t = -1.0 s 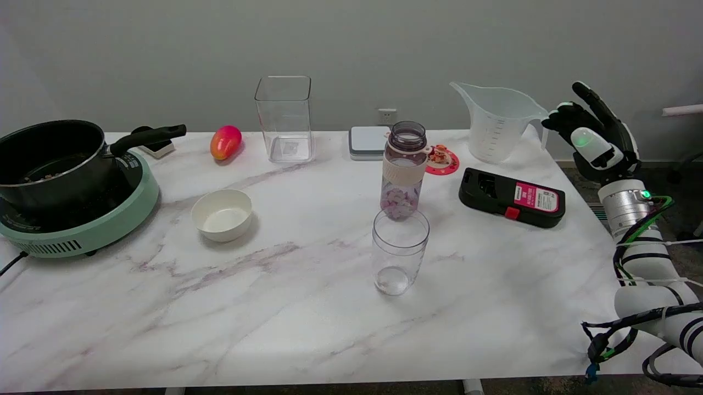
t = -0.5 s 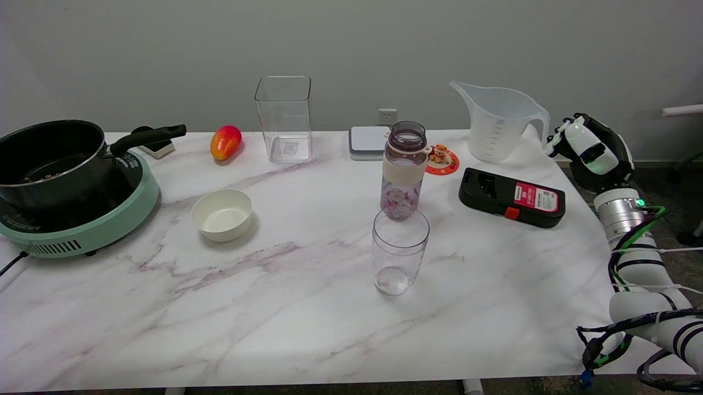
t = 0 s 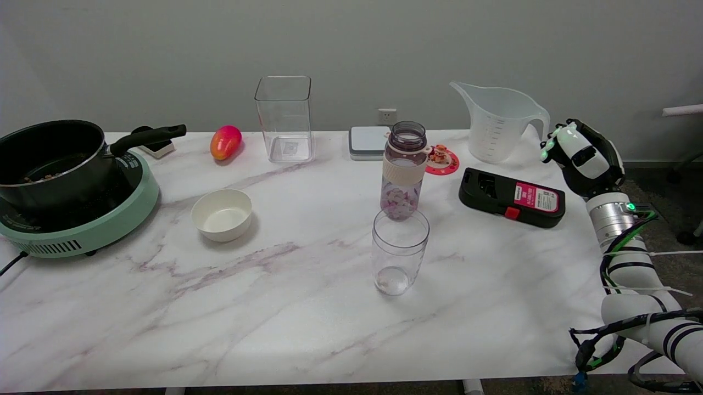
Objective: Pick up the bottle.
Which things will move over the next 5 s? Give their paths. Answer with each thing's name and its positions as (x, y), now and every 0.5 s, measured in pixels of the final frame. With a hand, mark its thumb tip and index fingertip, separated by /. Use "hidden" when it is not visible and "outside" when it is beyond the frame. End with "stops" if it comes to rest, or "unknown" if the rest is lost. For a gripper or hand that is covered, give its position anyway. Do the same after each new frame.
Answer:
five-fingered robot hand: (559, 131)/(570, 122) (542, 144)/(536, 113) (506, 151)/(494, 97) (478, 161)/(461, 98) (457, 170)/(442, 106) (439, 178)/(427, 115) (422, 183)/(414, 123) (408, 184)/(406, 127) (397, 184)/(399, 131) (402, 182)/(404, 131) (417, 183)/(414, 124)

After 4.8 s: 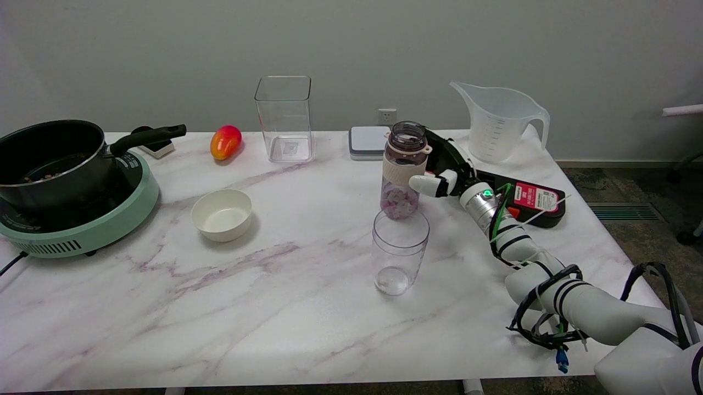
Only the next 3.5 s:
translucent pink bottle: (403, 171) (403, 171) (403, 171) (403, 171) (404, 171) (405, 169) (406, 168) (412, 153)
five-fingered robot hand: (411, 182)/(411, 127) (427, 185)/(420, 120) (420, 186)/(412, 122) (405, 185)/(404, 129) (390, 183)/(398, 139) (385, 180)/(396, 142) (388, 179)/(397, 142) (394, 165)/(403, 127)

